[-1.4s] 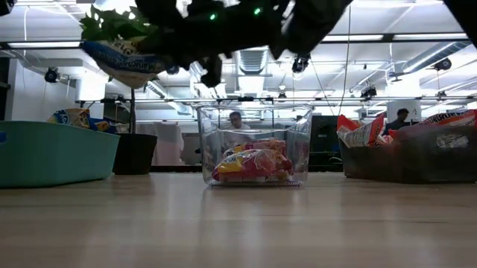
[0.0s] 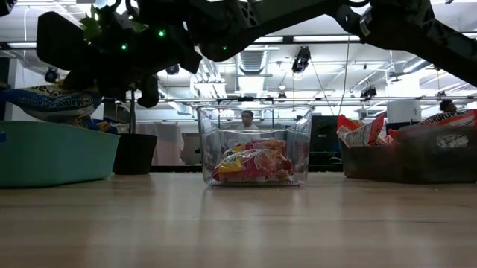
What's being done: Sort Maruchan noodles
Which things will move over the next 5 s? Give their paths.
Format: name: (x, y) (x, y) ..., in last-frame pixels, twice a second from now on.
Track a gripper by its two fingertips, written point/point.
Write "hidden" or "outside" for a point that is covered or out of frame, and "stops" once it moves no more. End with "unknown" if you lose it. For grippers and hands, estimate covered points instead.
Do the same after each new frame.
blue ramen packet: (51, 103) (51, 103) (52, 103) (51, 105) (48, 109) (43, 112) (37, 115) (30, 117) stops
robot's left gripper: outside outside outside (127, 68)/(127, 68) (116, 89)/(116, 89) (84, 115)/(84, 115) (65, 94)/(65, 94) (39, 133)/(39, 133) (62, 86)/(62, 86) outside outside
robot's right gripper: (82, 82)/(89, 85) (84, 78)/(107, 86) (154, 62)/(171, 64) (233, 20)/(244, 25) (259, 21)/(269, 31) (263, 30)/(272, 41) (262, 28)/(271, 39) (262, 35)/(271, 45) (262, 35)/(271, 45) (262, 34)/(271, 44) (258, 16)/(266, 32)

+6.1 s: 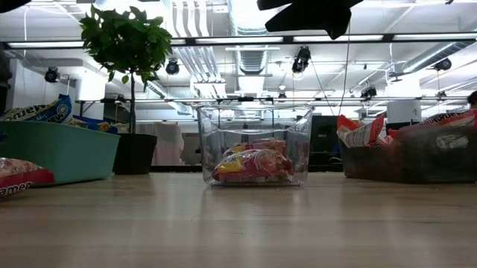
red ramen packet: (4, 178) (35, 180) (67, 182) (87, 183) (91, 182) (95, 182) (98, 182) (100, 182) (105, 181) (116, 181) (104, 180)
robot's left gripper: (4, 76)/(4, 76) outside (124, 139)/(124, 139) (91, 105)/(91, 105) (35, 164)/(35, 164) (54, 179)/(54, 179) (68, 181)/(68, 181) (66, 166)/(66, 166) (49, 145)/(49, 145) (68, 182)/(68, 182) (73, 191)/(73, 191)
robot's right gripper: (258, 7)/(266, 27) (258, 8)/(267, 28) (258, 8)/(267, 28) outside/(266, 31) (312, 50)/(334, 93) (313, 104)/(340, 141) (308, 102)/(335, 138) (280, 96)/(308, 129) (226, 100)/(255, 135) (191, 150)/(225, 179) (126, 157)/(165, 181)

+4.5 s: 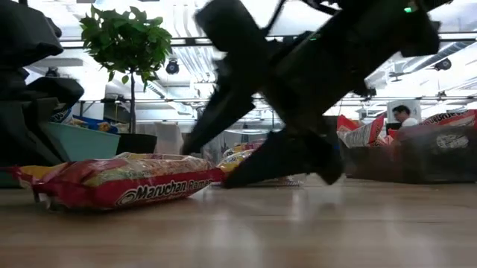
red ramen packet: (116, 181) (104, 180) (101, 174) (104, 130) (136, 26) (218, 43) (252, 113) (255, 124) (258, 136) (264, 140) (270, 145)
robot's left gripper: (68, 182)/(68, 182) (73, 191)/(73, 191) (72, 192)/(72, 192) (71, 99)/(71, 99) outside outside stops
robot's right gripper: (191, 150)/(225, 179) (126, 157)/(165, 181) (132, 161)/(148, 172) (140, 124)/(141, 125) (148, 13)/(149, 14) (218, 29)/(218, 29) (251, 100)/(251, 100) (250, 131)/(255, 133) (265, 109)/(277, 113) (265, 119)/(266, 119) (274, 153)/(274, 153)

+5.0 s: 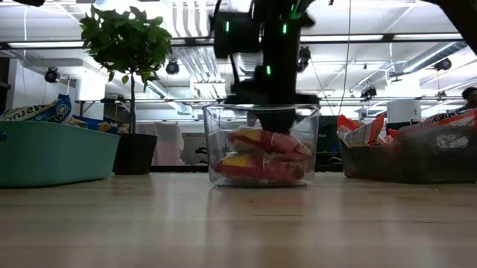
robot's right gripper: (274, 153)/(274, 153) (262, 43)/(262, 43) outside outside outside outside outside outside outside (457, 72)/(458, 72) (358, 75)/(358, 75)

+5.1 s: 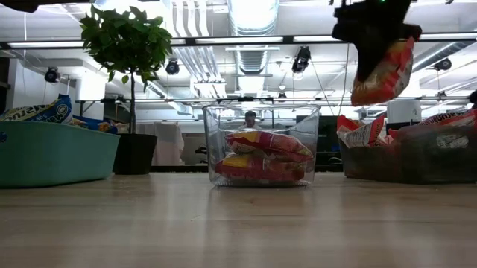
orange ramen packet: (383, 71) (390, 89) (396, 106) (403, 116) (405, 121) (406, 124) stops
robot's left gripper: outside outside outside outside outside outside (102, 2)/(102, 2) (122, 9)/(122, 9) outside (141, 23)/(141, 23) (117, 21)/(117, 21)
robot's right gripper: (362, 78)/(362, 78) (374, 111)/(375, 111) (369, 111)/(381, 110) (355, 79)/(361, 80) (376, 117)/(376, 117) (374, 131)/(374, 131) (335, 88)/(335, 88) (282, 33)/(282, 33) (254, 43)/(254, 43) (282, 45)/(282, 45) (330, 16)/(330, 16)

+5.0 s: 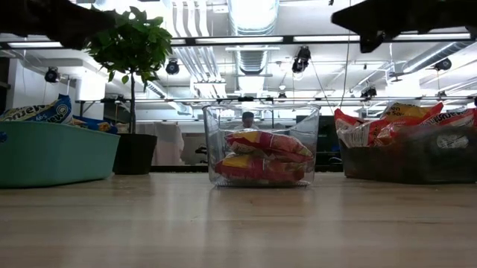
robot's left gripper: (117, 21)/(117, 21) (107, 31)/(107, 31) (108, 48)/(108, 48) (110, 60)/(110, 60) stops
robot's right gripper: (330, 16)/(330, 16) (362, 11)/(362, 11) (387, 11)/(387, 11) outside (391, 28)/(391, 28) stops

